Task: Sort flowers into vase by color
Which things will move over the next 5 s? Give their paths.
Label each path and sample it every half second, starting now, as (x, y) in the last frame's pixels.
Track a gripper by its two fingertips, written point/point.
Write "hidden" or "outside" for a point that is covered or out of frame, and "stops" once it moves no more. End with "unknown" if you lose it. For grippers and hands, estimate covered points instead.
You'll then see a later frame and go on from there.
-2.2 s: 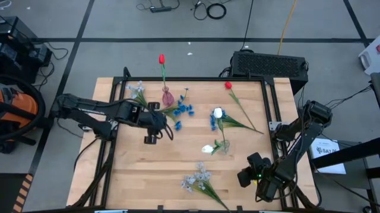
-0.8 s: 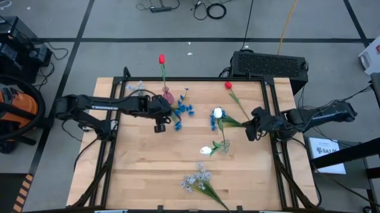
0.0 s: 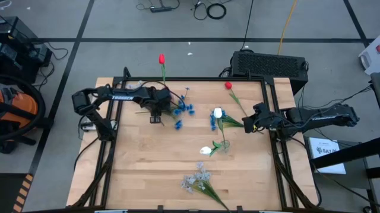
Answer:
bright blue flower bunch: (171, 110) (172, 112) (177, 112) (180, 72) (170, 63) (162, 60) (160, 64) (167, 67) stops
robot's left gripper: (159, 107)/(159, 112) (160, 112)/(160, 115) (164, 114)/(164, 114) (173, 85)/(173, 85) (169, 71)/(169, 71) (165, 72)/(165, 72) (163, 75)/(164, 75) (167, 79)/(168, 80) (169, 82)/(170, 83) (168, 80)/(169, 80) (168, 79)/(169, 80)

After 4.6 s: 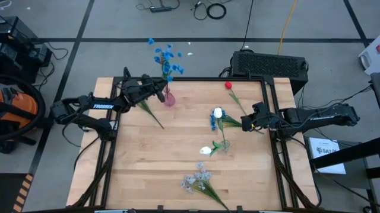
robot's left gripper: (168, 80)/(169, 80) (168, 80)/(169, 80) (169, 82)/(170, 83) (169, 82)/(171, 85) (165, 77)/(168, 82) (156, 81)/(159, 85) (150, 91)/(153, 92) (151, 98)/(152, 98) (155, 104)/(156, 104) (155, 97)/(158, 97) (151, 94)/(156, 94)

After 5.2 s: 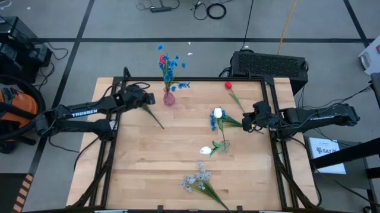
pale bluish-white flower bunch: (142, 102) (142, 102) (144, 110) (151, 106) (160, 91) (169, 75) (189, 70) (208, 64) (220, 62) (221, 65) (222, 67)
robot's left gripper: (146, 97)/(152, 96) (141, 106)/(148, 105) (145, 111)/(146, 111) (149, 123)/(149, 123) (162, 105)/(162, 105) (174, 84)/(174, 85) (202, 72)/(202, 72) (221, 70)/(221, 70) (221, 72)/(222, 73) (221, 74)/(222, 75) (220, 73)/(222, 78)
robot's right gripper: (243, 114)/(243, 114) (243, 113)/(243, 113) (243, 115)/(243, 115) (242, 118)/(242, 118) (244, 119)/(244, 119) (245, 106)/(245, 106) (238, 90)/(239, 90) (225, 87)/(228, 80) (213, 89)/(216, 80) (213, 83)/(214, 82) (214, 84)/(214, 84)

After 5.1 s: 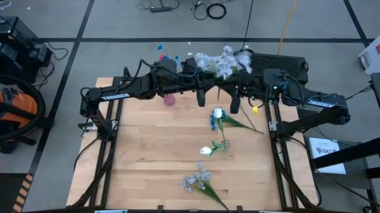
pale bluish-white flower bunch: (223, 68) (244, 78) (250, 98) (242, 118) (233, 129) (230, 135) (224, 142) (222, 144) (223, 143) (224, 142) (233, 133)
robot's left gripper: (219, 73)/(221, 79) (209, 81)/(211, 87) (184, 96)/(185, 101) (169, 107)/(170, 110) (169, 109)/(170, 113) (169, 109)/(170, 113) (169, 110)/(170, 114) (169, 111)/(170, 115) (168, 113)/(169, 117) (167, 115)/(168, 118) (166, 116)/(167, 119)
robot's right gripper: (217, 83)/(217, 83) (244, 87)/(244, 86) (237, 114)/(237, 114) (230, 129)/(230, 129) (226, 136)/(226, 136) (224, 139)/(225, 139) (222, 147)/(225, 142) (227, 147)/(229, 141) (236, 141)/(237, 139) (246, 133)/(246, 133) (257, 132)/(257, 132)

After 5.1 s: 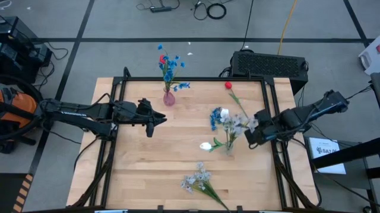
robot's right gripper: (255, 132)/(255, 132) (240, 137)/(240, 137) (242, 142)/(242, 142) (242, 145)/(243, 144) (249, 149)/(252, 146) (258, 135)/(260, 134) (252, 117)/(252, 117) (242, 102)/(242, 102) (233, 89)/(233, 89) (237, 88)/(238, 87) (237, 99)/(241, 97)

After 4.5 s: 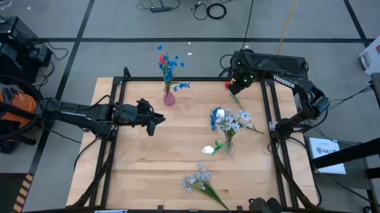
red tulip: (239, 104) (239, 104) (239, 102) (236, 92) (227, 62) (205, 75) (184, 87) (179, 89) (179, 91) stops
robot's left gripper: (164, 116)/(165, 119) (163, 114)/(165, 116) (163, 113)/(165, 116) (167, 116)/(169, 119) (173, 102)/(175, 105) (171, 87)/(172, 90) (172, 89)/(173, 94) (174, 91)/(175, 96) (178, 89)/(179, 94) (182, 91)/(183, 96) (182, 91)/(182, 94)
robot's right gripper: (237, 88)/(238, 87) (237, 99)/(241, 97) (236, 103)/(237, 102) (234, 92)/(234, 92) (226, 65)/(226, 65) (199, 79)/(199, 79) (181, 94)/(181, 94) (180, 91)/(180, 91) (180, 94)/(180, 94) stops

